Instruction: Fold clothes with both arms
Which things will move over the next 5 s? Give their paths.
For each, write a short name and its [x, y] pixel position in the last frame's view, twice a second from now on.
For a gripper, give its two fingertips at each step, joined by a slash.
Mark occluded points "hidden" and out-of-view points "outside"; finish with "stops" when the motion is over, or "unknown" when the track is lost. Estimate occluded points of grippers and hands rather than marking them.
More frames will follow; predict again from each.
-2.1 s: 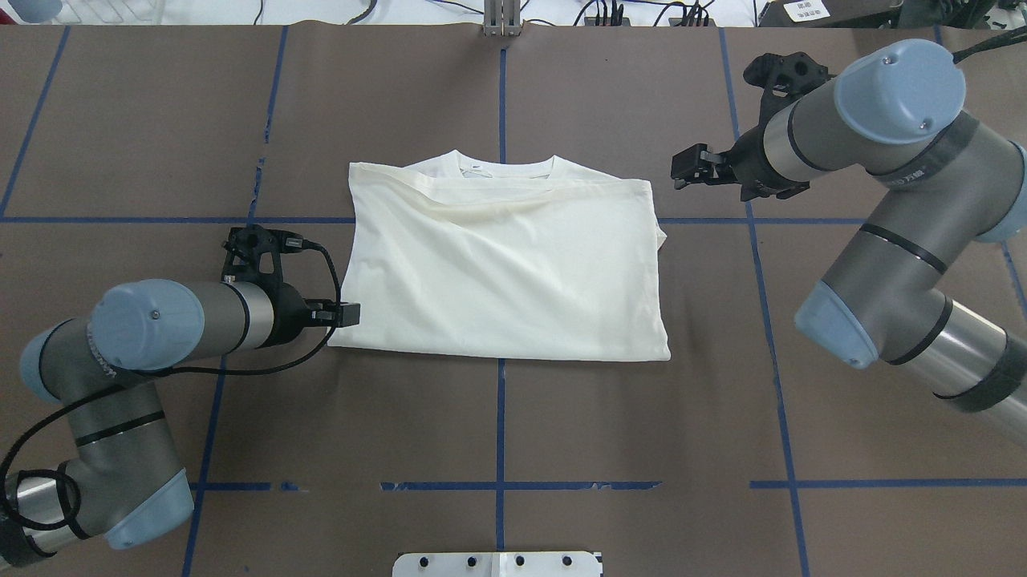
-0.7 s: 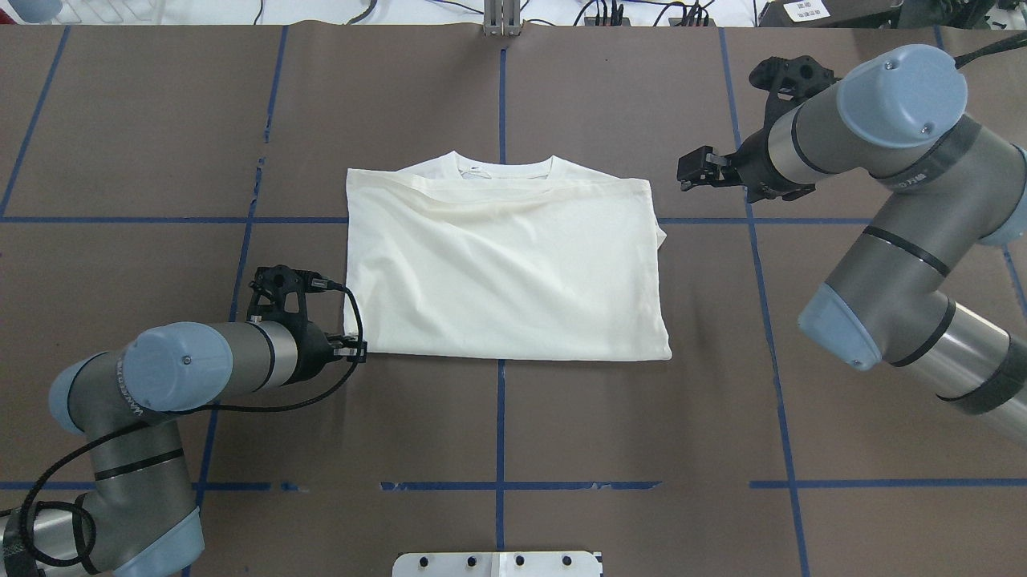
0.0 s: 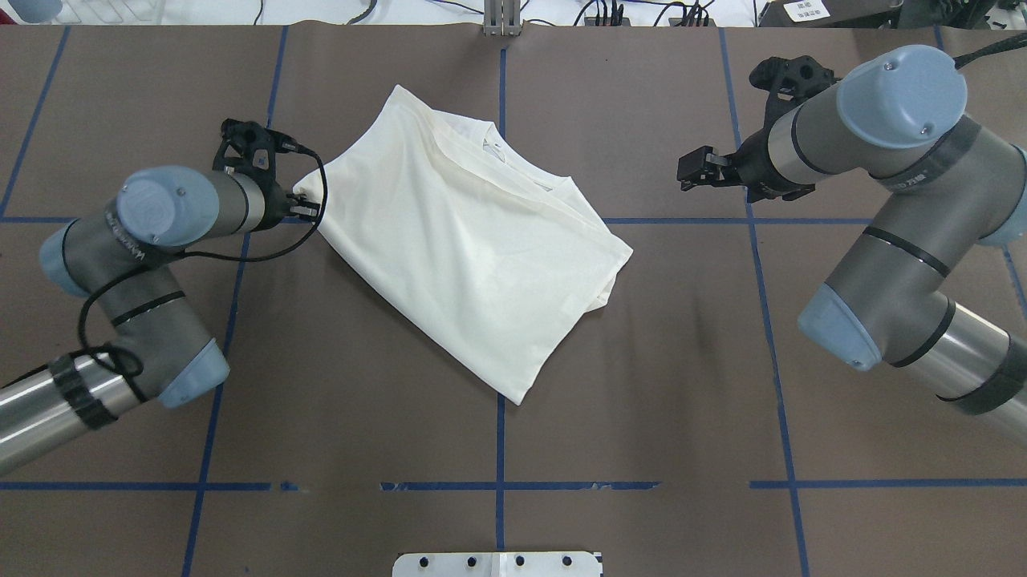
cream T-shirt: [467, 236] [456, 201] [448, 192] [448, 192] [448, 192] [448, 192] [448, 192] [448, 192] [470, 221] [500, 259] [518, 284]
robot's left gripper: [302, 198]/[304, 199] [340, 96]/[342, 96] [303, 79]/[330, 88] [275, 87]/[325, 105] [277, 91]/[327, 109] [285, 101]/[335, 118] [286, 106]/[336, 123] [286, 108]/[336, 124] [296, 116]/[345, 131] [302, 121]/[351, 136] [310, 123]/[360, 136]
robot's right gripper: [685, 185]/[745, 196] [685, 182]/[746, 194] [642, 176]/[701, 191] [565, 177]/[602, 191] [535, 216]/[571, 228] [535, 245]/[567, 255] [541, 255]/[567, 262] [555, 258]/[556, 258] [569, 282]/[570, 282] [603, 355]/[604, 355] [613, 382]/[624, 385]

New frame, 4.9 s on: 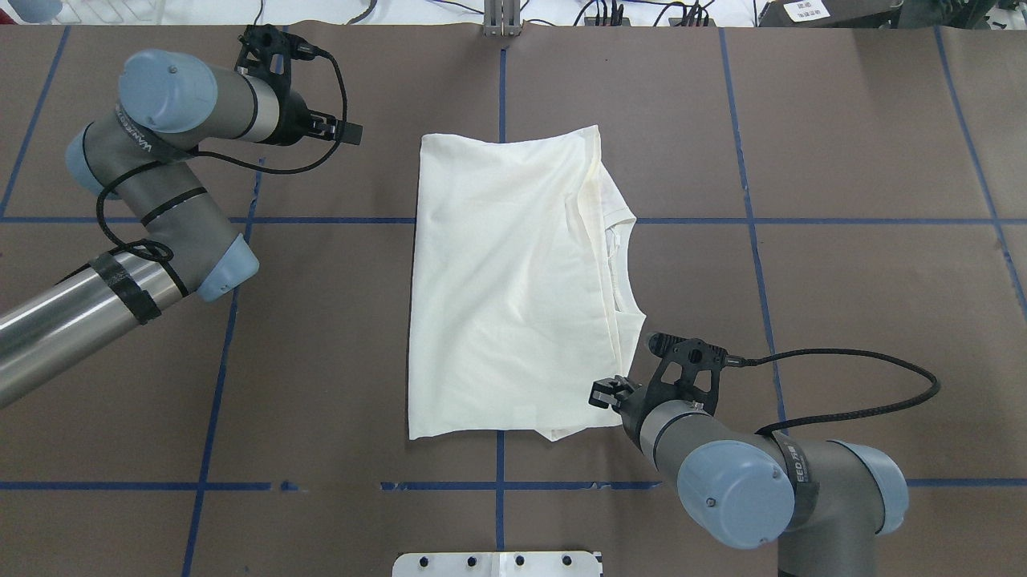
robot's left gripper: [309, 122]/[358, 136] [311, 146]/[361, 155] [311, 259]/[361, 254] [343, 377]/[385, 359] [390, 423]/[424, 406] [406, 425]/[440, 408] [420, 425]/[452, 409] [435, 415]/[439, 413] stops
robot's right gripper: [616, 383]/[621, 384] [615, 384]/[660, 395] [636, 384]/[693, 401] [639, 381]/[694, 400] [638, 381]/[693, 400] [639, 381]/[694, 400] [639, 381]/[694, 400] [639, 380]/[694, 400] [614, 371]/[666, 399] [598, 350]/[651, 381] [605, 348]/[656, 375]

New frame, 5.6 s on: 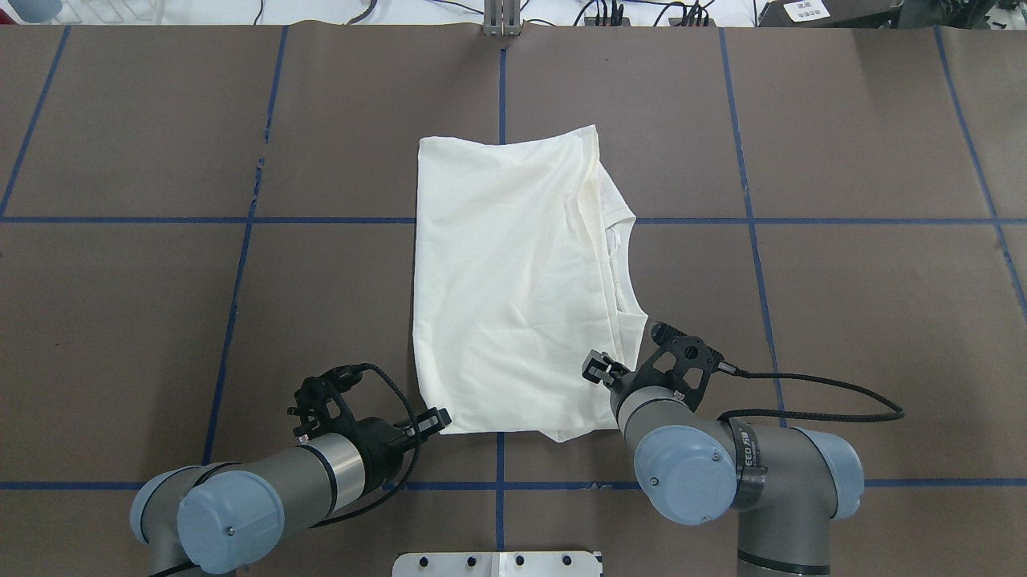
cream T-shirt: [520, 285] [520, 285] [520, 285] [520, 285] [519, 290] [509, 331] [491, 399] [492, 380] [494, 361] [494, 352] [494, 349]
robot's left gripper: [445, 416]/[447, 415] [445, 416]/[448, 415] [446, 416]/[448, 415] [446, 416]/[449, 415] [448, 415]/[450, 414] [441, 418]/[444, 417] [396, 459]/[399, 457] [407, 410]/[411, 409] [407, 335]/[410, 334] [406, 321]/[409, 320] [402, 323]/[414, 320]
robot's right gripper: [603, 360]/[643, 381] [602, 365]/[640, 385] [602, 367]/[639, 387] [610, 371]/[628, 382] [615, 372]/[616, 373] [606, 382]/[607, 383] [620, 458]/[622, 459] [605, 394]/[606, 395] [584, 322]/[585, 323] [572, 294]/[572, 294] [564, 288]/[577, 295]

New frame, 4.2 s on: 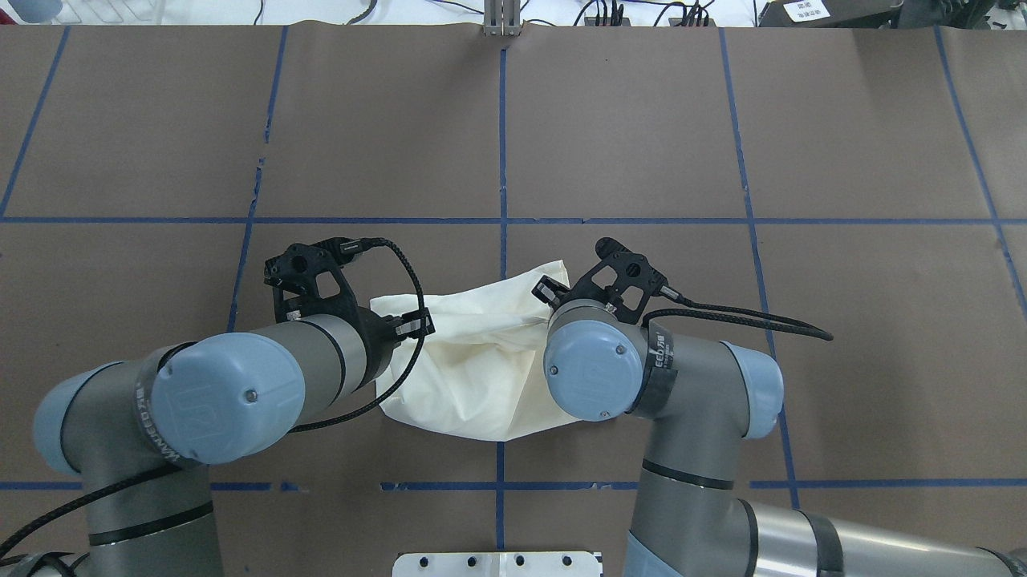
robot's left gripper: [405, 324]/[408, 323] [406, 321]/[409, 321] [391, 318]/[425, 314] [359, 294]/[426, 295] [357, 293]/[425, 294] [358, 294]/[425, 295] [359, 296]/[426, 296] [370, 308]/[428, 311] [369, 317]/[416, 332] [383, 355]/[428, 374] [401, 401]/[444, 423]
robot's right gripper: [576, 302]/[577, 302] [572, 294]/[572, 295] [548, 273]/[582, 289] [516, 292]/[579, 314] [520, 315]/[580, 327] [533, 293]/[591, 300] [542, 233]/[599, 244] [562, 175]/[621, 185] [581, 176]/[642, 186] [586, 179]/[647, 188] [589, 180]/[650, 189]

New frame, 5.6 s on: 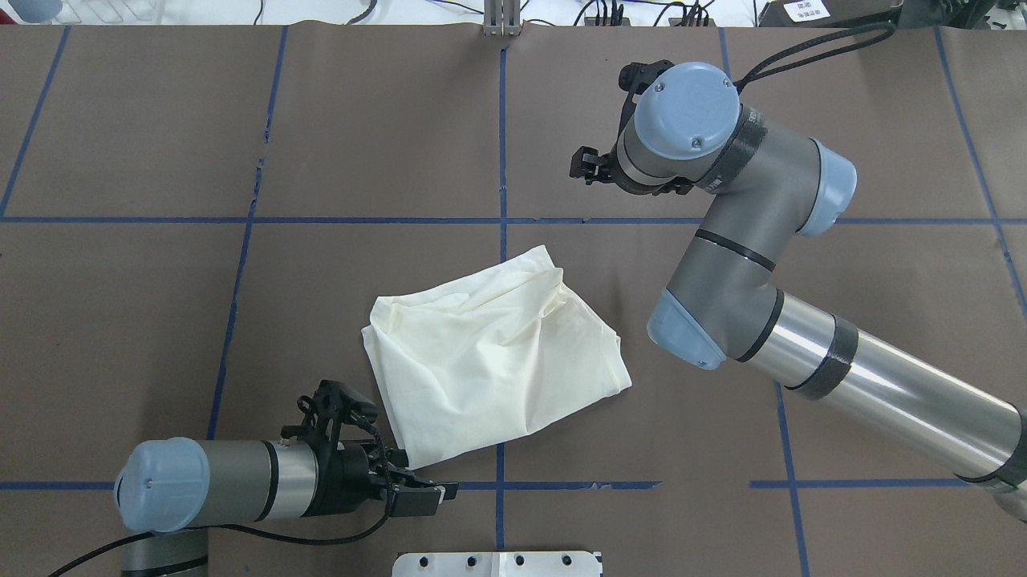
robot's left gripper: [418, 457]/[457, 487] [407, 466]/[444, 496] [436, 421]/[478, 413] [447, 424]/[488, 408] [421, 429]/[462, 415] [421, 428]/[462, 413] [403, 362]/[443, 349] [337, 292]/[376, 288] [324, 284]/[363, 280] stops
robot's right gripper: [591, 180]/[652, 189] [591, 179]/[652, 189] [589, 178]/[650, 188] [589, 178]/[650, 187] [590, 178]/[650, 188] [591, 179]/[651, 189] [573, 188]/[634, 200] [527, 256]/[567, 269] [527, 271]/[555, 282] [550, 269]/[550, 269] [547, 261]/[548, 261]

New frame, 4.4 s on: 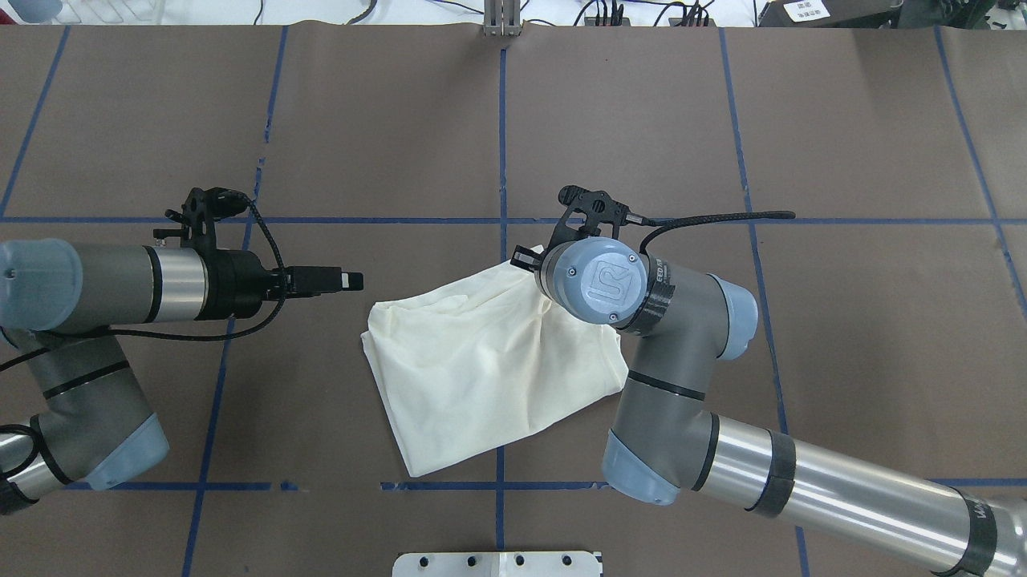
cream T-shirt: [489, 359] [490, 359] [491, 356] [491, 356] [491, 356] [491, 356] [486, 353] [473, 345] stops
robot's left gripper: [323, 286]/[363, 282] [322, 287]/[361, 282] [326, 283]/[366, 277] [359, 277]/[395, 266] [376, 304]/[413, 295] [387, 305]/[405, 301] [384, 301]/[385, 301] [354, 288]/[355, 288] [340, 281]/[356, 281] [242, 228]/[295, 244] [52, 125]/[109, 168]
robot's right gripper: [543, 269]/[552, 272] [548, 264]/[548, 264] [539, 224]/[564, 232] [546, 170]/[605, 188] [554, 171]/[613, 189] [561, 173]/[619, 191] [565, 174]/[623, 192] [568, 177]/[626, 195] [570, 179]/[629, 195] [603, 161]/[664, 170] [815, 111]/[881, 100]

